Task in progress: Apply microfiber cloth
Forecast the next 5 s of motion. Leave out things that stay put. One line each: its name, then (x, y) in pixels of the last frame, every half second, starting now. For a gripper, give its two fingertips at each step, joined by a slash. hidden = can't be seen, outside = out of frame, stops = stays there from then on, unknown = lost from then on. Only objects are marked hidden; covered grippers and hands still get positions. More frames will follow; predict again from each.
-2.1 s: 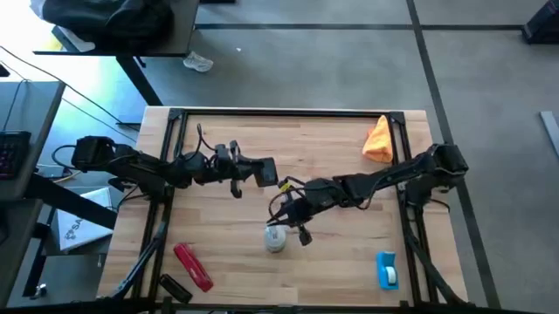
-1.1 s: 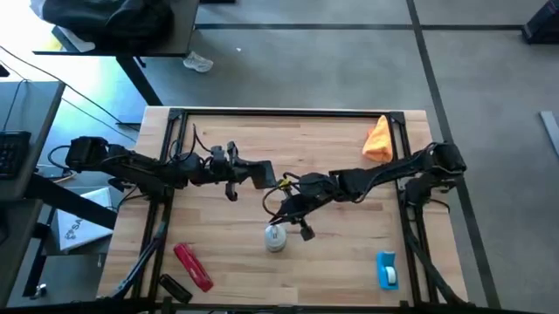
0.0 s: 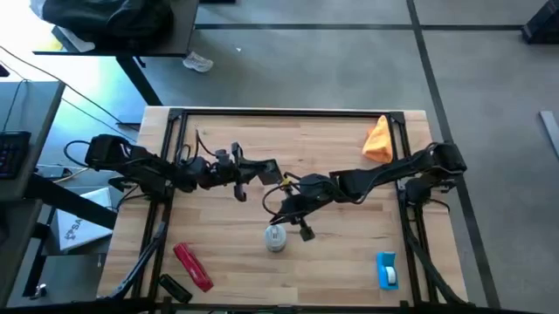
black smartphone: (269, 172) (266, 173) (264, 174) (270, 176) (268, 167) (256, 160) (261, 171) (267, 182) (268, 195) (265, 205) (266, 188)
left gripper: (267, 165)/(266, 168) (264, 165)/(264, 169) (264, 167)/(263, 170) (271, 170)/(270, 174) (267, 165)/(266, 169) (263, 170)/(262, 174) (267, 183)/(266, 186) (271, 196)/(269, 199) (271, 212)/(270, 215) (268, 223)/(266, 226) (269, 204)/(267, 207)
right gripper: (270, 222)/(272, 224) (270, 222)/(272, 225) (270, 222)/(272, 225) (270, 222)/(272, 225) (270, 222)/(272, 225) (269, 217)/(271, 221) (274, 211)/(275, 215) (279, 205)/(280, 209) (282, 201)/(283, 205) (281, 203)/(282, 206) (279, 209)/(280, 213)

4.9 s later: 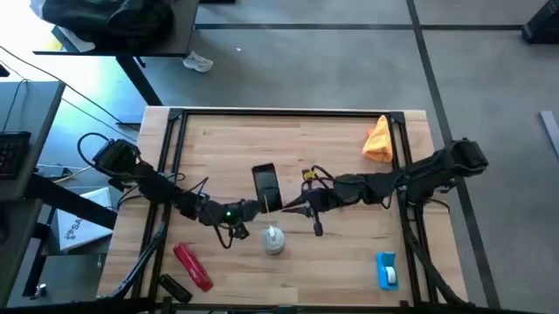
black smartphone: (267, 188) (261, 184) (255, 172) (252, 173) (253, 173) (253, 173) (254, 173) (256, 175) (257, 176) (257, 176) (260, 187)
left gripper: (270, 204)/(268, 207) (264, 201)/(263, 204) (262, 189)/(261, 192) (260, 188)/(259, 191) (260, 189)/(260, 191) (261, 189)/(260, 192) (262, 190)/(261, 192) (263, 192)/(262, 194) (263, 193)/(262, 195) (263, 193)/(262, 195) (263, 203)/(261, 206)
right gripper: (282, 208)/(283, 211) (268, 215)/(269, 218) (265, 219)/(267, 223) (265, 218)/(266, 222) (265, 220)/(267, 223) (265, 221)/(267, 225) stops

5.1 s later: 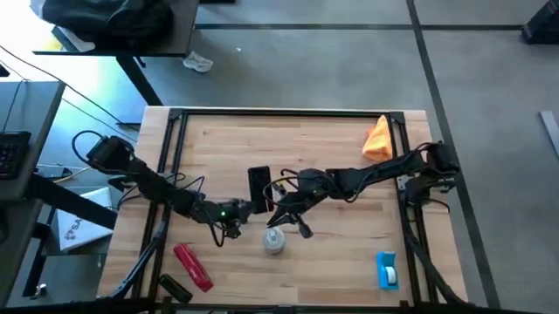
black smartphone: (260, 190) (268, 190) (261, 182) (257, 182) (245, 171) (233, 163) (229, 177) (224, 199) (223, 223) (224, 232) (227, 231)
white spray bottle: (273, 240) (273, 240) (273, 240) (273, 240) (273, 240) (273, 240) (273, 240) (273, 240) (273, 240) (272, 223) (269, 195)
left gripper: (263, 206)/(261, 208) (271, 207)/(269, 209) (267, 200)/(266, 202) (262, 198)/(261, 201) (252, 184)/(251, 187) (241, 170)/(241, 174) (236, 175)/(236, 179) (228, 196)/(229, 200) (227, 219)/(227, 223) (229, 227)/(228, 231) (232, 227)/(231, 231)
right gripper: (266, 224)/(268, 228) (266, 224)/(268, 228) (266, 224)/(268, 228) (266, 224)/(268, 228) (266, 224)/(268, 228) (268, 225)/(270, 229) (278, 238)/(280, 244) (277, 266)/(279, 271) (271, 271)/(278, 277) (267, 255)/(275, 261) (263, 230)/(267, 236)

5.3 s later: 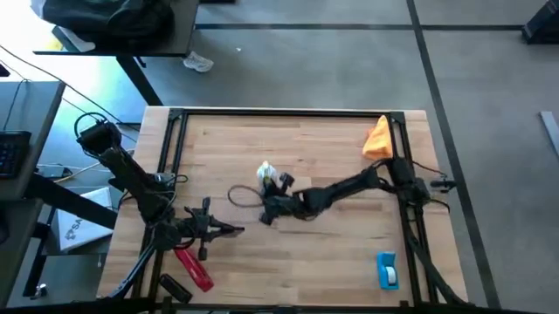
black smartphone: (228, 231) (227, 231) (227, 227) (233, 216) (242, 200) (249, 188) (252, 180) (250, 185) (248, 192) (250, 202) (256, 221)
white spray bottle: (267, 178) (270, 159) (272, 152) stops
orange microfiber cloth: (378, 142) (378, 142) (378, 142) (378, 142) (378, 142) (378, 142) (376, 141) (361, 149) (320, 173) (274, 205) (266, 218)
left gripper: (233, 228)/(232, 231) (233, 228)/(232, 232) (233, 225)/(233, 229) (239, 212)/(239, 216) (247, 195)/(247, 199) (247, 180)/(247, 184) (244, 170)/(244, 174) (244, 173)/(244, 177) (244, 179)/(244, 183) (246, 188)/(245, 192) (254, 206)/(253, 209)
right gripper: (260, 215)/(262, 221) (264, 189)/(266, 196) (274, 176)/(276, 184) (307, 163)/(310, 172) (351, 145)/(355, 155) (370, 137)/(375, 148) (371, 138)/(374, 147) (356, 150)/(358, 154) (321, 176)/(322, 179) (284, 207)/(284, 210) (259, 219)/(260, 222)

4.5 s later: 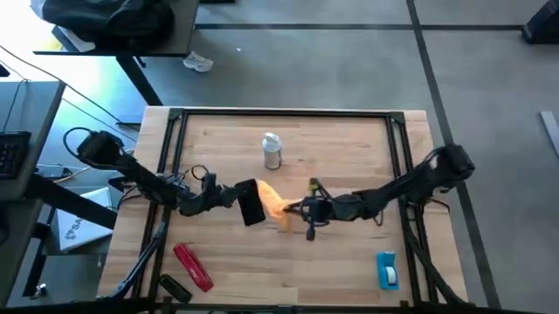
black smartphone: (250, 202) (256, 221) (257, 223) (256, 222) (256, 222) (255, 223) (256, 224) (256, 225) (256, 223) stops
orange microfiber cloth: (274, 205) (266, 218) (264, 225) (262, 218) (270, 213) (281, 203) (274, 197) (265, 196) (268, 208) (272, 222) (270, 224)
left gripper: (246, 188)/(245, 192) (254, 206)/(253, 209) (256, 208)/(255, 212) (255, 207)/(254, 211) (255, 207)/(254, 211) (254, 208)/(253, 212) (254, 209)/(253, 213) (254, 210)/(253, 214) (255, 208)/(254, 212) stops
right gripper: (284, 207)/(284, 210) (259, 219)/(260, 222) (253, 229)/(254, 233) (250, 220)/(251, 224) (259, 217)/(260, 220) (272, 213)/(273, 217) (265, 202)/(265, 206) (257, 200)/(257, 203) (261, 215)/(261, 218) (267, 234)/(268, 237) (263, 231)/(264, 235)

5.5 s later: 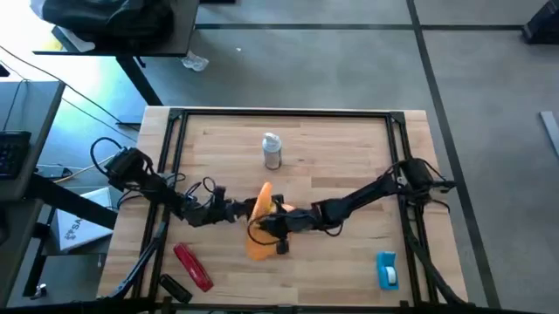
black smartphone: (254, 219) (253, 216) (252, 219) (250, 208) (252, 205) (253, 206) (247, 199) (247, 197) (243, 197) (239, 198) (237, 198)
orange microfiber cloth: (265, 223) (262, 222) (259, 209) (262, 212) (260, 210) (258, 205) (259, 220) stops
left gripper: (255, 205)/(255, 208) (251, 202)/(251, 205) (250, 203)/(249, 207) (248, 194)/(248, 197) (252, 192)/(252, 195) (255, 193)/(255, 196) (246, 186)/(246, 189) (244, 184)/(244, 188) (239, 183)/(239, 187) (234, 183)/(234, 186) (231, 182)/(231, 186)
right gripper: (257, 223)/(258, 227) (260, 223)/(261, 226) (260, 209)/(260, 212) (261, 227)/(261, 230) (256, 222)/(257, 226) (252, 210)/(252, 214) (254, 232)/(255, 235) (252, 229)/(253, 232) (254, 231)/(256, 234) (256, 233)/(258, 236) (258, 234)/(259, 237)

